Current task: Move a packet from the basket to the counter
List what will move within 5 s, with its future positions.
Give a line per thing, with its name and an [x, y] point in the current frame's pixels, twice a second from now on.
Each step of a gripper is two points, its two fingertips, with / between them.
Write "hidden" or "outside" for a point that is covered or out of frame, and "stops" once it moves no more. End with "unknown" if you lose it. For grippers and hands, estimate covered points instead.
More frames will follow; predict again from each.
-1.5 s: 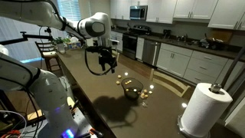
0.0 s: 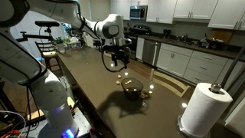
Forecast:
gripper: [126, 69]/[117, 66] [127, 73]/[119, 70] [129, 81]/[121, 77] [132, 86]/[124, 81] [133, 89]/[125, 83] [130, 91]/[123, 85] [130, 91]/[123, 85] [129, 89]/[124, 85] [129, 89]/[124, 84] stops

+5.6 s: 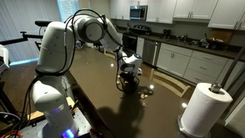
gripper: [131, 88]/[124, 82] [131, 87]/[124, 82] [129, 87]/[125, 84] [127, 85]/[127, 85] [127, 85]/[125, 84] [128, 83]/[123, 79] [130, 83]/[124, 78] [131, 84]/[125, 79] [132, 85]/[126, 80] [133, 86]/[129, 83] [133, 84]/[132, 83]

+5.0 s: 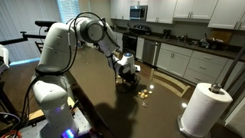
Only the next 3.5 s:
small yellow packet: [132, 83] [131, 82] [127, 77] [123, 72] [117, 68] [112, 67] [110, 74] [108, 80]
gripper: [133, 84]/[132, 83] [133, 84]/[132, 83] [128, 79]/[128, 79] [123, 72]/[122, 72] [118, 68]/[117, 68] [111, 69]/[111, 68] [111, 70]/[109, 69] [113, 69]/[107, 68]

